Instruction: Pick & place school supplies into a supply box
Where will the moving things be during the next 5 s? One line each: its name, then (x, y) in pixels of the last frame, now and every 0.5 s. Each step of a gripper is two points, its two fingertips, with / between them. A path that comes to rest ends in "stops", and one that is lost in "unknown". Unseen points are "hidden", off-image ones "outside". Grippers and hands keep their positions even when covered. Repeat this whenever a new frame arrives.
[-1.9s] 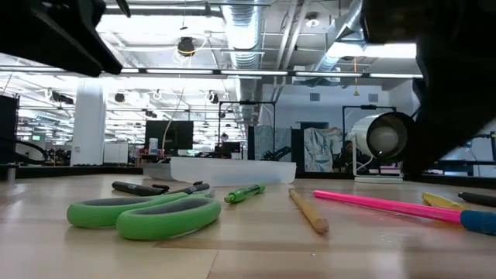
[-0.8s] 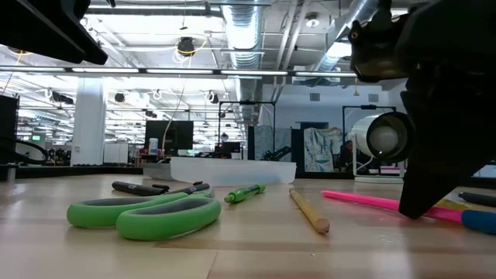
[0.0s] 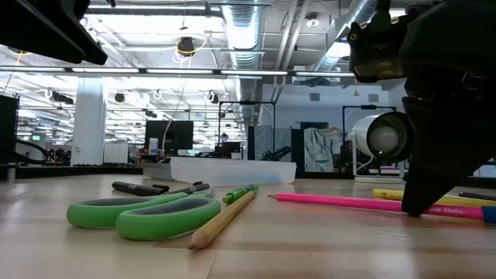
pink pencil with blue eraser: (390, 205) (387, 205) (385, 203) (374, 160) (321, 109) (277, 120) (249, 139) (243, 147) hidden hidden hidden
yellow highlighter: (443, 200) (443, 200) (443, 200) (436, 201) (431, 201) stops
robot's left gripper: (104, 59)/(83, 58) (104, 59)/(83, 58) (104, 59)/(83, 58) (104, 59)/(83, 59) (104, 59)/(83, 59) (105, 59)/(85, 60) (104, 67)/(85, 71) (110, 64)/(95, 71) (110, 64)/(95, 71) (110, 65)/(94, 72) (99, 98)/(74, 105)
robot's right gripper: (416, 212)/(416, 212) (404, 206)/(404, 206) (403, 205)/(403, 205) (385, 156)/(385, 156) (330, 112)/(330, 112) (282, 122)/(282, 122) (257, 139)/(257, 138) (259, 147)/(259, 147) (255, 147)/(254, 144) (260, 146)/(260, 143) (268, 74)/(266, 72)

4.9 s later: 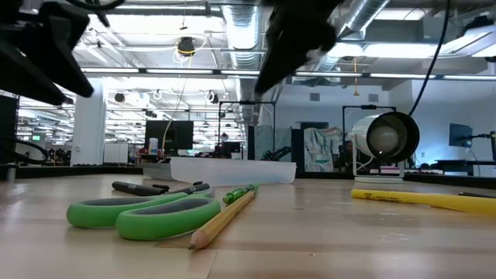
gray marker: hidden hidden hidden hidden hidden hidden (9, 202) (11, 202) (13, 202) (23, 200) (38, 197)
robot's left gripper: (92, 93)/(67, 101) (68, 139)/(25, 142) outside outside outside outside outside outside outside (0, 208)/outside (29, 199)/(16, 203)
robot's right gripper: (259, 91)/(259, 89) outside outside outside outside outside outside outside stops

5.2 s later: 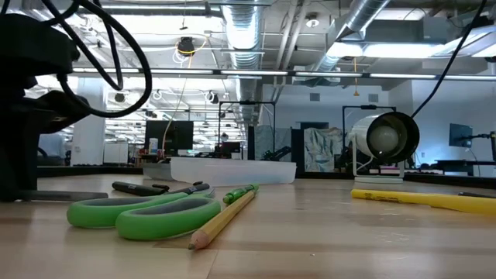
gray marker: (41, 196) (36, 196) (36, 196) (56, 180) (119, 162) (182, 144) (233, 129) hidden hidden hidden hidden
robot's left gripper: (11, 205)/outside (13, 207)/(8, 208) (20, 204)/(16, 205) (50, 184)/(47, 185) (112, 141)/(110, 142) (213, 119)/(213, 119) (236, 131)/(236, 132) (232, 133)/(235, 134) (239, 129)/(239, 131) (173, 127)/(160, 129) (97, 102)/(71, 108)
robot's right gripper: outside outside outside outside outside outside outside outside (406, 31)/(397, 35) (393, 101)/(390, 103) (394, 133)/(395, 133)

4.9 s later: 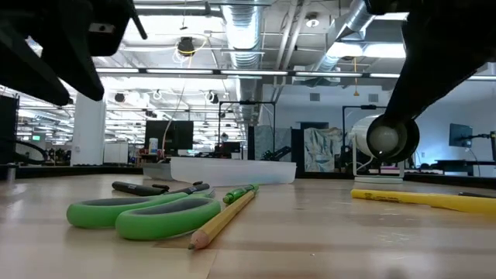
yellow highlighter: (431, 201) (431, 201) (431, 201) (428, 200) (425, 200) (390, 198) (368, 196) (353, 195) (350, 195) (337, 189) (313, 166)
robot's left gripper: (101, 96)/(73, 101) (99, 107)/(75, 113) (102, 106)/(78, 112) (105, 102)/(82, 107) (106, 102)/(82, 107) (105, 103)/(82, 108) (105, 103)/(81, 109) (105, 103)/(81, 109) (105, 103)/(81, 109) (105, 103)/(81, 109) (103, 107)/(79, 114)
robot's right gripper: (389, 125)/(391, 125) (414, 176)/(415, 173) (398, 175)/(401, 173) (413, 204)/(415, 200) (419, 211)/(420, 207) (367, 203)/(367, 202) (339, 198)/(340, 197) (338, 198)/(339, 197) (335, 197)/(336, 196) (326, 190)/(327, 188) (306, 168)/(307, 168)

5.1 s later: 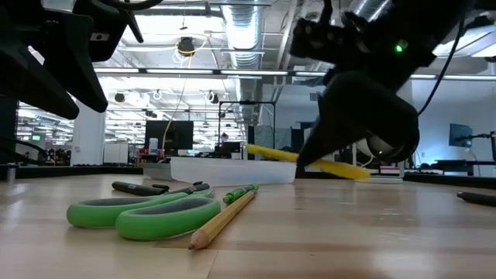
yellow highlighter: (308, 161) (270, 122) (253, 141) (249, 146) hidden hidden hidden hidden hidden hidden hidden
thick black pen: (140, 189) (140, 189) (140, 189) (140, 189) (140, 189) (140, 189) (143, 189) (149, 190) (133, 190) (125, 190) (115, 188)
slim dark pen: (184, 191) (184, 191) (184, 191) (184, 191) (184, 191) (184, 191) (186, 191) (195, 191) (203, 191) stops
robot's left gripper: (102, 108)/(79, 114) (96, 121)/(74, 128) (95, 123)/(73, 130) (94, 125)/(72, 132) (101, 123)/(80, 131) (143, 162)/(129, 169) (153, 173)/(140, 179) (158, 202)/(145, 208) (125, 216)/(122, 217) (115, 218)/(112, 219) (117, 205)/(114, 207)
robot's right gripper: (300, 160)/(300, 160) (266, 124)/(266, 122) (251, 142)/(251, 141) (245, 148)/(245, 145) (241, 146)/(243, 138) (233, 97)/(233, 88) outside outside outside outside outside

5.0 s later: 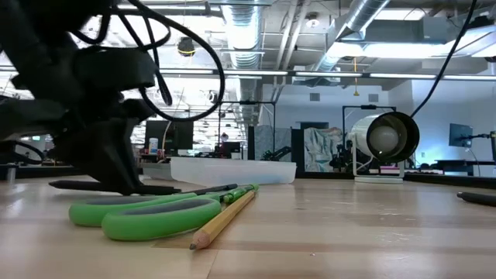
thick black pen: (115, 188) (104, 162) (111, 156) (160, 137) (225, 116) (233, 143) hidden hidden hidden hidden hidden
robot's left gripper: (117, 205)/(114, 207) (122, 165)/(120, 167) (131, 157)/(129, 160) (178, 139)/(178, 142) (245, 111)/(246, 112) (243, 146)/(244, 147) (248, 145)/(250, 147) (226, 148)/(227, 153) (189, 91)/(183, 95) (129, 39)/(119, 46) (118, 32)/(107, 36)
robot's right gripper: outside outside outside outside outside (289, 11)/(287, 2) (290, 11)/(288, 1) (313, 25)/(312, 20) (381, 66)/(381, 70) (451, 136)/(461, 137) outside

